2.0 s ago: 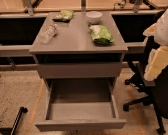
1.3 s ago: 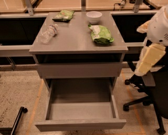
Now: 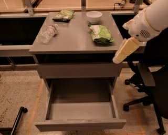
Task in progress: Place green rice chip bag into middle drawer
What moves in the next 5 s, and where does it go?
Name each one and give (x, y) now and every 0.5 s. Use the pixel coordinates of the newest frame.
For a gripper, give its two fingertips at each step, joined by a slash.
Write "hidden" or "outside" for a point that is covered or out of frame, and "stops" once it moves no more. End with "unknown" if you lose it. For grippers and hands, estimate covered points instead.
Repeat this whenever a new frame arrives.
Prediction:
robot gripper: (116, 61)/(124, 26) (109, 54)/(120, 24) (107, 52)/(119, 24) (106, 52)/(117, 25) (101, 49)/(114, 25) (98, 47)/(112, 25) (98, 47)/(113, 26) (94, 44)/(109, 26) (90, 41)/(106, 26) (90, 40)/(105, 27) (91, 40)/(105, 28)

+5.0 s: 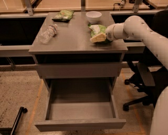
green rice chip bag: (101, 34) (101, 33) (101, 33) (101, 33) (102, 32) (109, 39) (115, 47) (113, 61) (104, 69) (100, 69) (98, 74)
robot gripper: (91, 40)/(105, 28) (94, 40)/(105, 30) (96, 39)/(104, 31) (97, 35)/(103, 30) (98, 29)/(102, 23) (105, 36)/(109, 30) (112, 42)/(117, 36) (111, 56)/(115, 51) (102, 65)/(105, 60) (99, 65)/(102, 60) (97, 69)/(100, 64)

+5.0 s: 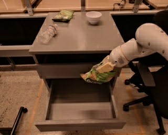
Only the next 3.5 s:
green rice chip bag: (98, 74) (98, 86) (97, 95) (96, 97) (94, 98) (94, 102) (94, 107) (94, 110)
robot gripper: (97, 69)/(100, 64) (97, 82)/(100, 77) (98, 90)/(101, 85) (96, 93)/(99, 88) (94, 94)/(97, 90) (93, 99)/(97, 90) (93, 103)/(97, 90) (93, 106)/(97, 90)

